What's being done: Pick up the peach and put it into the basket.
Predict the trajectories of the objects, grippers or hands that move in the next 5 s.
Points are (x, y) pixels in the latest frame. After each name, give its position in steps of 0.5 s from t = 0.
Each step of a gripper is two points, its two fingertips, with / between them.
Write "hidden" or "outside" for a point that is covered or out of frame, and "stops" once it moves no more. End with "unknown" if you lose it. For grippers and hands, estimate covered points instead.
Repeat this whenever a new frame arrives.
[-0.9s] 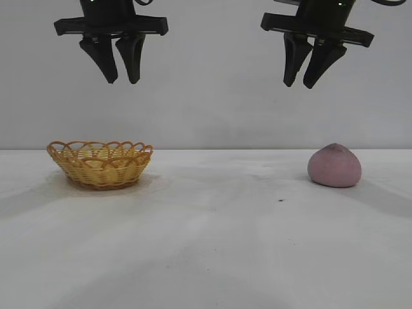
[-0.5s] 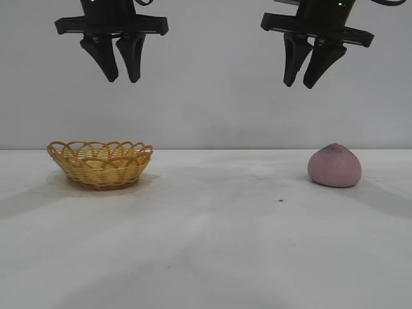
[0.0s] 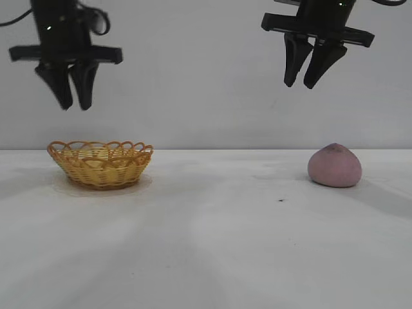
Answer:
yellow wicker basket: (100, 165) (102, 165) (135, 166) (168, 167) (173, 175) stops
pink peach: (334, 167) (334, 167) (334, 167) (334, 167) (334, 167) (334, 167) (334, 167) (334, 167) (334, 167) (331, 165) (250, 111)
left gripper: (66, 109)/(86, 109) (60, 151)/(80, 154) (82, 162)/(95, 156) (104, 173)/(109, 157) (100, 182)/(124, 162) (57, 156)/(92, 134) outside outside outside outside outside
right gripper: (288, 86)/(309, 88) (288, 86)/(308, 88) (288, 87)/(309, 88) (288, 87)/(309, 89) (288, 87)/(308, 89) (287, 87)/(308, 89) (286, 87)/(307, 89) (289, 99)/(311, 101) (296, 105)/(316, 107) (313, 126)/(333, 125) (243, 89)/(253, 89)

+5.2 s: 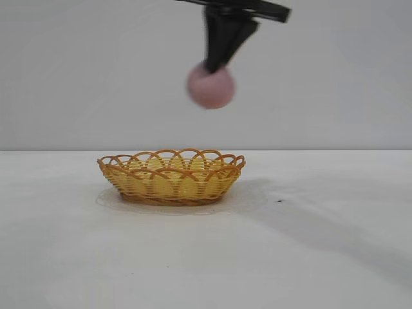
pink peach: (211, 85) (179, 157) (181, 168) stops
right gripper: (210, 71)/(215, 71) (167, 130)/(194, 128) (247, 113)/(295, 113) outside outside outside outside outside outside outside outside

